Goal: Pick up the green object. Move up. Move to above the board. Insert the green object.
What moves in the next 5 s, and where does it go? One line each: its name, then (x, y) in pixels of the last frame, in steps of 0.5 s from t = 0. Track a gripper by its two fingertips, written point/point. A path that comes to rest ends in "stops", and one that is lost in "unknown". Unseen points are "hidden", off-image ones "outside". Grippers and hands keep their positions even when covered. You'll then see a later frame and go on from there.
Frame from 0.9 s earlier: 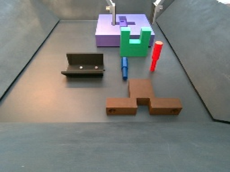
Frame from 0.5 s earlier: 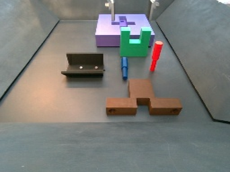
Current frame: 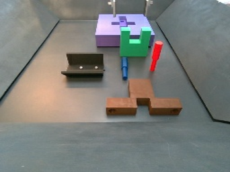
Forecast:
green U-shaped block: (135, 43) (135, 43) (135, 43) (135, 43) (135, 43) (135, 43) (135, 43) (135, 43) (136, 43) (136, 42) (137, 27)
gripper: (114, 15)/(142, 15) (110, 18)/(135, 18) (111, 27)/(135, 27) (111, 34)/(134, 34) (110, 37)/(133, 36) (111, 39)/(134, 39) (111, 39)/(134, 38) (118, 38)/(128, 38) (119, 39)/(130, 39) (120, 38)/(130, 38) (120, 26)/(130, 26)

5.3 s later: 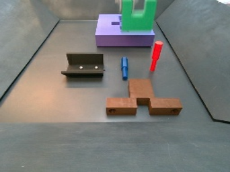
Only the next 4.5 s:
green U-shaped block: (139, 15) hidden hidden hidden hidden (119, 3) (122, 8) (125, 11) (124, 14) (124, 16)
gripper: (120, 5)/(132, 5) outside outside outside outside outside (107, 3)/(116, 4) (111, 5)/(120, 5) (110, 9)/(119, 9) (110, 16)/(119, 16)

